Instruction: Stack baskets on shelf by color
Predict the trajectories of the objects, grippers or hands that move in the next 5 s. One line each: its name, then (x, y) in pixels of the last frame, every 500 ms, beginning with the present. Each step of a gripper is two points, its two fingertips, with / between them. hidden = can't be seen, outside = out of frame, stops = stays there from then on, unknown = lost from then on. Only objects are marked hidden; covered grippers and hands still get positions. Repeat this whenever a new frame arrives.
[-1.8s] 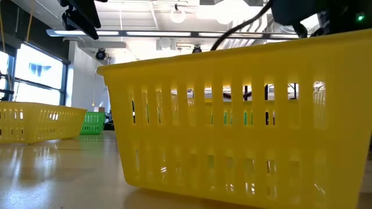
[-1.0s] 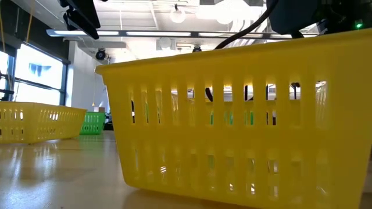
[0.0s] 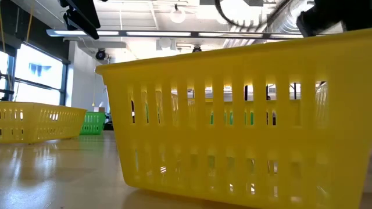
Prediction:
black plastic basket: (346, 67) (336, 58) (314, 31) (267, 19) (253, 37) (247, 62) (242, 86) (240, 96) (239, 100) (239, 101) hidden
robot's right gripper: outside (351, 61)/(351, 61) (322, 23)/(322, 23) (266, 12)/(266, 12) (243, 35)/(243, 35) (238, 50)/(238, 50) (240, 74)/(240, 74) (243, 93)/(243, 93) (242, 103)/(242, 103) (243, 104)/(243, 104) (247, 103)/(246, 104)

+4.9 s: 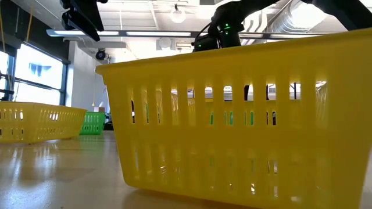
green plastic basket: (231, 128) (231, 128) (231, 128) (231, 128) (231, 128) (231, 128) (231, 128) (231, 128) (231, 128) (231, 128) (211, 106)
robot's left gripper: (99, 40)/(102, 32) (100, 41)/(104, 34) (99, 41)/(102, 33) (89, 41)/(89, 33) (88, 41)/(88, 32) (64, 54)/(60, 46) (42, 56)/(35, 45) (35, 55)/(23, 41) (35, 55)/(22, 41) (26, 52)/(9, 37) (26, 52)/(8, 37)
robot's right gripper: (244, 104)/(243, 104) (246, 101)/(246, 102) (227, 78)/(228, 80) (215, 61)/(216, 63) (214, 50)/(216, 52) (222, 34)/(222, 37) (244, 45)/(240, 48) (235, 46)/(228, 51) (221, 73)/(215, 76) (224, 118)/(219, 118) (235, 135)/(233, 135)

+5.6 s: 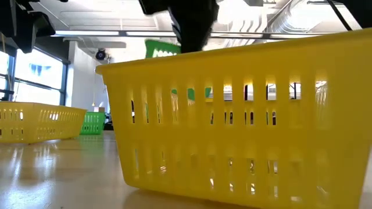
green plastic basket: (183, 73) (167, 56) (166, 67) (167, 72) (167, 77) (165, 76) (163, 82) (163, 91) (163, 91) (163, 91) hidden
robot's left gripper: (27, 52)/(9, 37) (28, 52)/(11, 37) (53, 55)/(43, 46) (74, 63)/(73, 61) (85, 71)/(88, 72) (85, 74)/(90, 76) stops
robot's right gripper: (185, 79)/(185, 79) (168, 57)/(168, 57) (169, 68)/(169, 68) (165, 71)/(165, 71) (168, 74)/(168, 74) (162, 72)/(162, 72) (162, 83)/(162, 83) (161, 93)/(161, 93) (162, 94)/(162, 94) (161, 92)/(162, 91) (169, 84)/(170, 83)

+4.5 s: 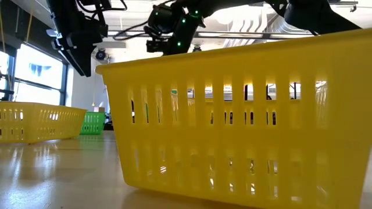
yellow plastic basket: (36, 122) (36, 122) (36, 122) (36, 122) (36, 122) (36, 122) (38, 122) (39, 122) (40, 116) (51, 84) (77, 52)
robot's left gripper: (84, 75)/(89, 76) (83, 75)/(88, 76) (73, 76)/(71, 72) (34, 62)/(16, 51) (21, 52)/outside (18, 87)/outside (15, 105)/outside (13, 113)/(1, 114) (0, 112)/outside (24, 65)/(24, 65) (60, 37)/(60, 37)
robot's right gripper: (161, 92)/(162, 91) (169, 84)/(170, 83) (177, 65)/(179, 66) (172, 49)/(176, 52) (165, 34)/(170, 38) (167, 27)/(171, 32) (169, 28)/(174, 33) (170, 29)/(175, 33) (169, 28)/(175, 33) (154, 18)/(161, 25) (146, 14)/(154, 22)

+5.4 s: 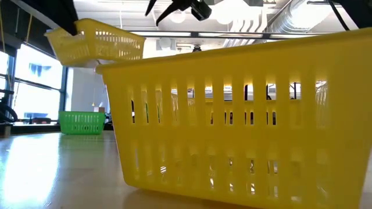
yellow plastic basket: (95, 44) (115, 44) (123, 41) (130, 36) (131, 32) (144, 42) (163, 57) (187, 70) (196, 77) stops
robot's left gripper: (78, 34)/(78, 34) (98, 36)/(98, 36) (107, 35)/(107, 35) (113, 30)/(113, 30) (112, 34)/(110, 37) (118, 30)/(108, 40) (119, 29)/(109, 41) (119, 43)/(113, 52) (113, 67)/(108, 72) (107, 75)/(104, 76) (107, 70)/(102, 66)
robot's right gripper: (147, 20)/(155, 26) (150, 26)/(157, 31) (153, 31)/(159, 36) (156, 35)/(160, 39) (160, 39)/(160, 40) (171, 49)/(171, 49) (182, 59)/(182, 59) (200, 69)/(200, 69) (213, 73)/(213, 73) (213, 72)/(213, 72) (211, 75)/(211, 75)

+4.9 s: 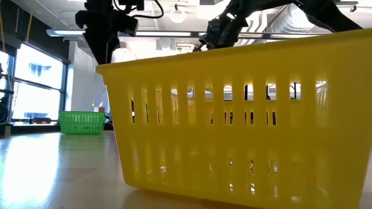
yellow plastic basket: (195, 78) (195, 83) (195, 87) (195, 88) (195, 88) (195, 97) stops
robot's left gripper: (107, 71)/(103, 69) (101, 68)/(94, 61) (100, 66)/(93, 59) (100, 66)/(93, 59) (100, 66)/(93, 59) (100, 66)/(93, 59) (99, 60)/(91, 53) (97, 51)/(89, 43) stops
robot's right gripper: (211, 74)/(211, 74) (210, 80)/(210, 80) (208, 86)/(208, 86) (208, 87)/(208, 87) (205, 86)/(208, 87) (201, 84)/(205, 87) (197, 80)/(201, 83) (199, 75)/(202, 77) (198, 71)/(201, 73) (228, 64)/(230, 65) (268, 63)/(268, 65)

